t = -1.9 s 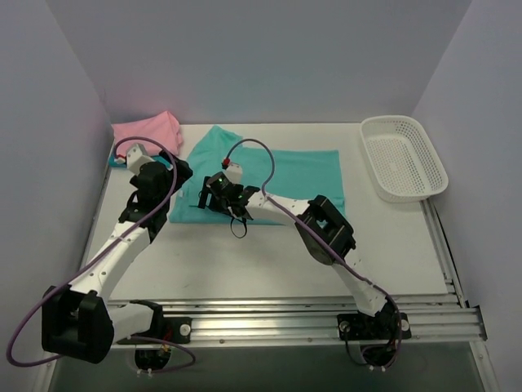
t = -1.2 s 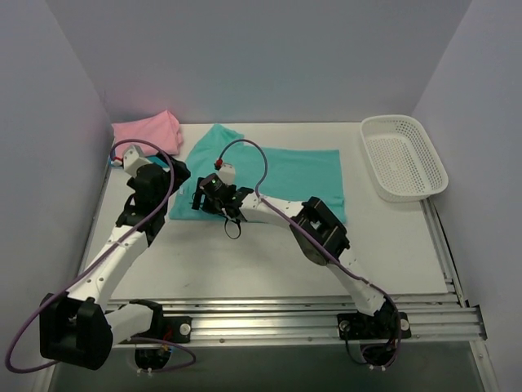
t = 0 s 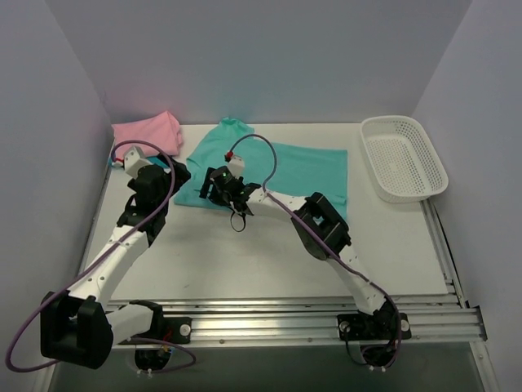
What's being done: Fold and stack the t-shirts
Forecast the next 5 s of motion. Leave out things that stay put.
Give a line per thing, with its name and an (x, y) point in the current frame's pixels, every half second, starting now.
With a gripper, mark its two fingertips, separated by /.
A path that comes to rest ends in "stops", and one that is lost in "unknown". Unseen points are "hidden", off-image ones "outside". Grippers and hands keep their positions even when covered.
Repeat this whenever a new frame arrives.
teal t-shirt: (259, 173) (261, 189) (249, 209) (249, 210) (249, 210) (249, 210) (250, 210) (254, 213) (257, 214) stops
robot's left gripper: (163, 181)/(183, 165) (164, 183)/(183, 166) (162, 183)/(182, 167) (167, 193)/(187, 177) (191, 240)/(214, 227) (191, 260)/(212, 245) (188, 255)/(209, 240) (184, 250)/(207, 235) (187, 250)/(209, 235) (195, 257)/(214, 241) (198, 250)/(217, 234)
robot's right gripper: (202, 192)/(221, 197) (205, 219)/(224, 223) (190, 248)/(212, 247) (287, 185)/(299, 189) (317, 204)/(319, 204) (314, 211)/(315, 211) (315, 226)/(317, 227) (330, 244)/(332, 245) (333, 220)/(350, 234) (332, 208)/(349, 221) (333, 206)/(350, 218)

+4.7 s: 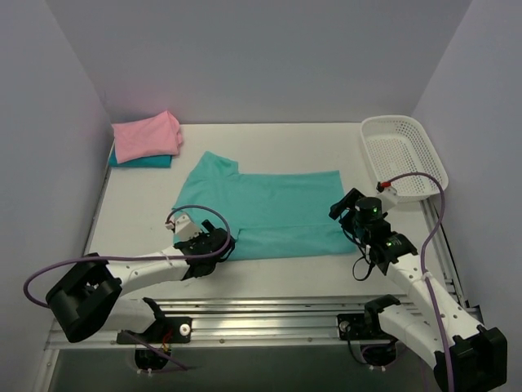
robot's left gripper: (198, 254)/(217, 239) (196, 244)/(215, 227) (196, 248)/(213, 232) (197, 248)/(214, 232) (198, 246)/(215, 230) (199, 240)/(215, 225) (200, 237)/(211, 226) (201, 230)/(208, 223) (203, 219)/(205, 217) (206, 203)/(208, 202) (201, 205)/(218, 188)

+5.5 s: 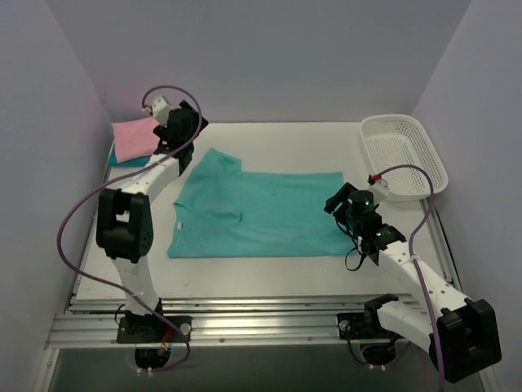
teal t-shirt: (259, 212) (259, 212) (259, 212) (259, 212) (259, 212) (259, 212) (259, 213) (259, 213) (260, 213) (266, 210) (271, 207)
robot's left gripper: (181, 134)/(198, 118) (196, 146)/(213, 135) (198, 154)/(217, 145) (211, 157)/(223, 152) (215, 156)/(215, 156) (210, 159)/(210, 159) stops
robot's right gripper: (328, 202)/(343, 212) (335, 199)/(351, 210) (333, 201)/(350, 212) (333, 201)/(350, 211) (328, 197)/(344, 207) (327, 173)/(342, 183) (335, 159)/(349, 169) (324, 167)/(337, 177) (325, 169)/(338, 178) (340, 166)/(348, 173) (339, 165)/(341, 167)

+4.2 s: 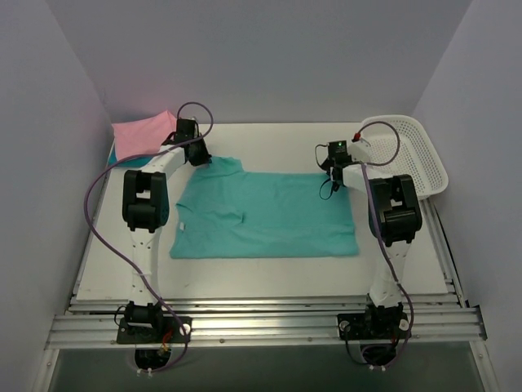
teal t-shirt: (261, 212) (271, 207) (271, 207) (271, 207) (271, 208) (271, 213) (272, 218) (274, 221) (276, 224) stops
robot's left gripper: (210, 162)/(210, 162) (210, 162)/(210, 162) (210, 163)/(210, 163) (209, 163)/(209, 163) (211, 155)/(211, 155) (205, 171)/(205, 171) (205, 183)/(205, 183) (210, 198)/(210, 198) (207, 207)/(207, 207) (195, 226)/(220, 223) (188, 208)/(215, 200)
robot's right gripper: (331, 168)/(342, 177) (341, 166)/(344, 168) (338, 165)/(340, 166) (335, 171)/(336, 172) (340, 162)/(341, 164) (345, 177)/(346, 178) (349, 186)/(351, 187) (349, 200)/(351, 201) (355, 203)/(356, 204) (346, 203)/(366, 222) (341, 180)/(364, 199)

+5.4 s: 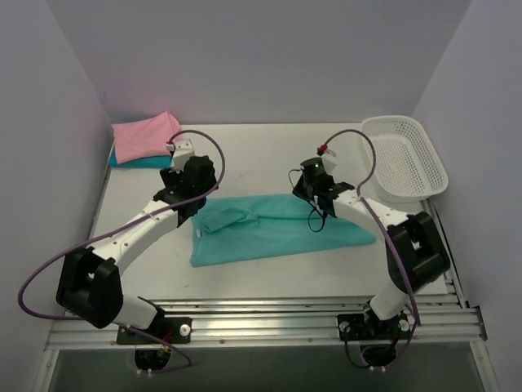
robot's left gripper: (180, 186)/(206, 178) (175, 178)/(201, 170) stops
robot's right gripper: (295, 187)/(297, 188) (250, 185)/(252, 186) (241, 198)/(243, 198) (240, 209)/(242, 210) (249, 204)/(251, 204) (230, 199)/(255, 201) (215, 208)/(238, 208) (220, 210)/(233, 210) (223, 211)/(244, 211) (225, 213)/(240, 212) (233, 212)/(235, 211)

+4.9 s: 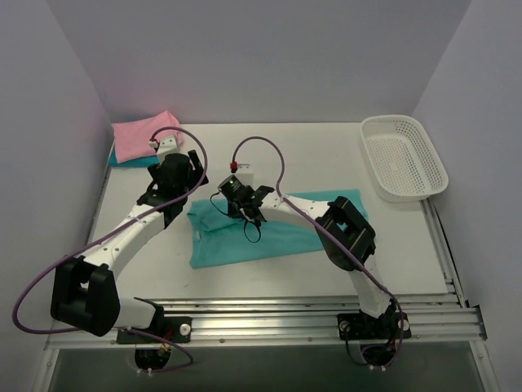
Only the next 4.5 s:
robot's left gripper: (174, 180)/(199, 171) (174, 180)/(199, 171) (177, 182)/(202, 174) (182, 186)/(207, 179) (185, 187)/(210, 180) (186, 185)/(211, 178) (186, 185)/(211, 178) (191, 189)/(215, 182) (217, 206)/(242, 202) (212, 225)/(238, 220)
robot's right gripper: (233, 212)/(235, 211) (242, 219)/(244, 219) (245, 226)/(247, 226) (235, 234)/(261, 231) (231, 218)/(248, 216) (236, 211)/(238, 211) (242, 220)/(244, 219) (254, 240)/(259, 239) (256, 225)/(285, 221) (276, 219)/(305, 217)

